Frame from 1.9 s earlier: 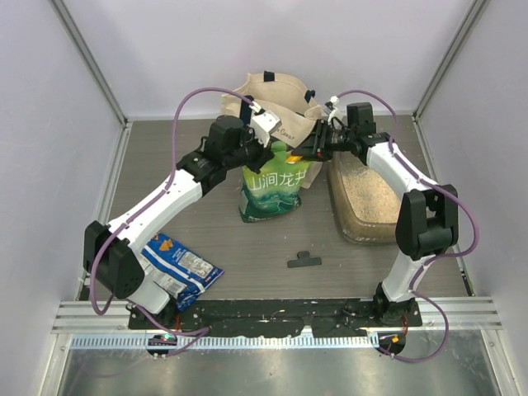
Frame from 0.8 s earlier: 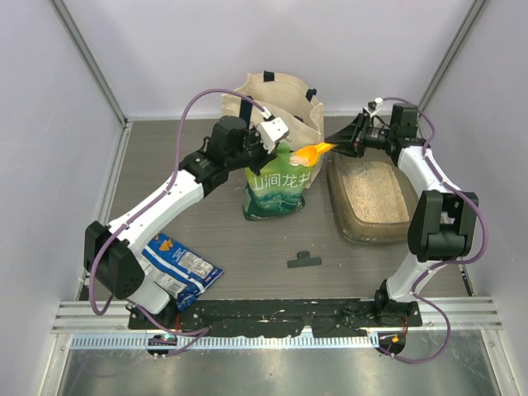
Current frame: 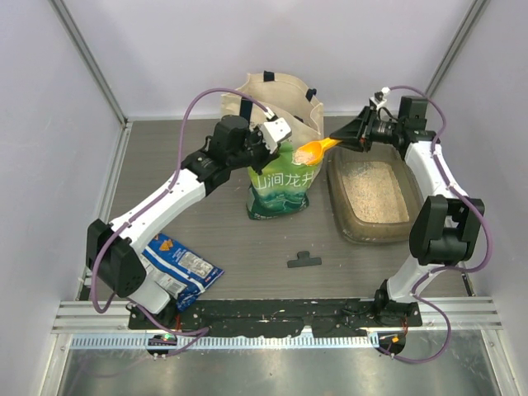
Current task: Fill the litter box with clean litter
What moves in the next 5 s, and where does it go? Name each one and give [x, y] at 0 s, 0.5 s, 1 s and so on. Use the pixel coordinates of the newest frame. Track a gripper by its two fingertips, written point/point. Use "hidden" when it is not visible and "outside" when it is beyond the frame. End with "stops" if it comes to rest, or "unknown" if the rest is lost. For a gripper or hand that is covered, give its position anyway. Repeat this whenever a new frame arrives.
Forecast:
yellow plastic scoop: [314, 149] [316, 147] [322, 143] [325, 142] [326, 138] [334, 135] [356, 134] [387, 150] [393, 173] [398, 172] [386, 160]
robot's right gripper: [332, 137]/[333, 141] [340, 130]/[341, 134] [347, 129]/[347, 133] [350, 129]/[350, 134] [353, 125]/[353, 130] [358, 123]/[357, 128] [385, 124]/[384, 129] [416, 146]/[415, 151] [418, 168]/[419, 173] [413, 166]/[417, 171] [403, 151]/[409, 154]

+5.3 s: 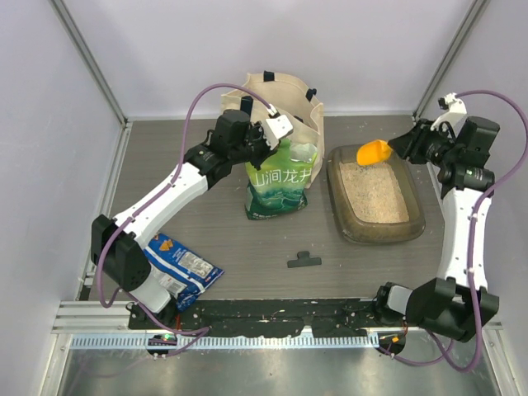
yellow plastic scoop: [378, 151] [341, 202] [337, 244] [343, 262] [344, 251] stops
robot's left gripper: [276, 149]/[276, 149] [275, 149]/[276, 151] [248, 130]/[264, 150] [233, 136]/[250, 155] [236, 144]/[252, 163] [247, 144]/[260, 170] [259, 143]/[268, 162] [266, 164]/[266, 164] [260, 164]/[260, 164] [259, 161]/[262, 166] [228, 91]/[240, 100]
robot's right gripper: [390, 143]/[397, 143] [345, 192]/[348, 189] [336, 239]/[337, 233] [338, 254]/[340, 241] [329, 231]/[335, 214] [311, 150]/[327, 141] [306, 156]/[319, 153] [306, 165]/[309, 165] [302, 168]/[307, 168] [328, 161]/[339, 156] [320, 190]/[326, 175]

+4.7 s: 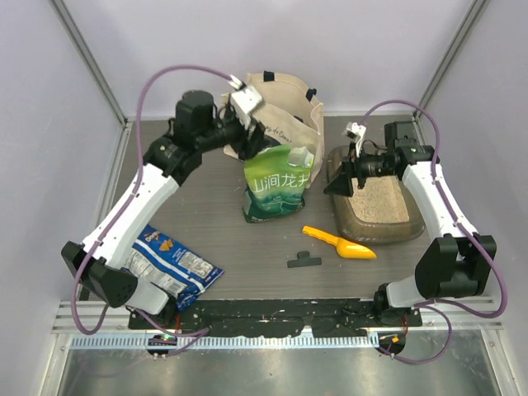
robot's left gripper: [256, 122]/[270, 140] [236, 120]/[241, 123] [256, 135]/[260, 138] [273, 145]/[276, 148] [278, 143]/[282, 147] [273, 137]/[277, 139] [293, 153]/[295, 155] [300, 155]/[302, 157] [302, 157]/[304, 158] [298, 153]/[300, 155] [298, 152]/[300, 153]
robot's right gripper: [325, 190]/[331, 177] [314, 178]/[320, 164] [300, 174]/[304, 163] [299, 173]/[300, 166] [295, 175]/[295, 172] [296, 174]/[296, 172] [296, 173]/[296, 172] [297, 171]/[298, 168] [300, 172]/[301, 165] [309, 174]/[313, 160] [304, 172]/[307, 156]

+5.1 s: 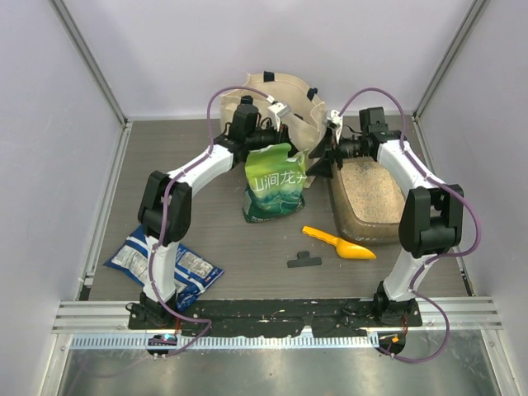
robot's right gripper: [306, 173]/[308, 157] [308, 172]/[311, 155] [302, 170]/[307, 154] [302, 163]/[304, 146] [300, 167]/[300, 155] [293, 155]/[293, 149] [293, 149]/[294, 143] [305, 132]/[312, 120] [311, 154]/[327, 131] [305, 172]/[314, 152] [301, 164]/[307, 146]

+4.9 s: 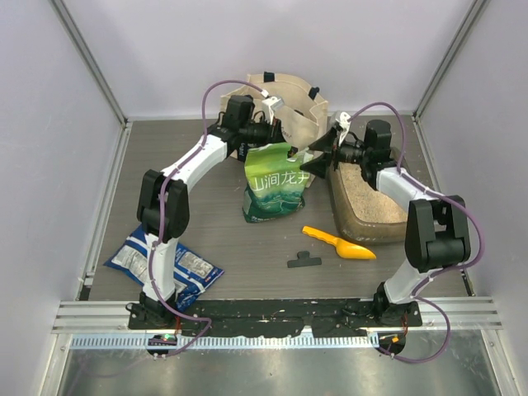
robot's left gripper: [290, 150]/[292, 151] [291, 151]/[292, 152] [290, 153]/[292, 154] [290, 153]/[291, 154] [284, 152]/[286, 153] [260, 148]/[268, 151] [250, 159]/[257, 167] [232, 161]/[240, 173] [262, 166]/[267, 174] [265, 169]/[265, 169] [265, 170]/[265, 170]
robot's right gripper: [301, 166]/[309, 147] [300, 161]/[303, 147] [298, 162]/[299, 151] [295, 163]/[296, 156] [295, 164]/[295, 157] [295, 165]/[295, 165] [295, 168]/[295, 168] [296, 168]/[296, 168] [297, 169]/[297, 169] [299, 172]/[299, 172] [300, 177]/[300, 177]

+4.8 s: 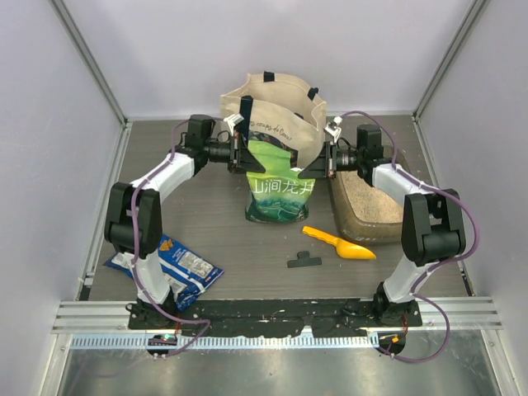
green litter bag: [278, 186] [279, 188] [279, 187] [279, 188] [280, 189] [280, 191] [280, 193] stops
robot's left gripper: [264, 170]/[264, 170] [264, 172]/[264, 172] [249, 168]/[253, 160] [257, 169]/[261, 191] [277, 154]/[276, 172] [279, 173]/[277, 187] [281, 177]/[281, 183] [282, 180]/[283, 184] stops
robot's right gripper: [300, 176]/[300, 176] [300, 175]/[300, 175] [298, 172]/[298, 172] [298, 171]/[298, 171] [298, 169]/[298, 169] [298, 169]/[298, 169] [299, 172]/[299, 172] [301, 173]/[301, 173] [333, 138]/[338, 143] [305, 189]/[308, 165] [299, 190]/[298, 168]

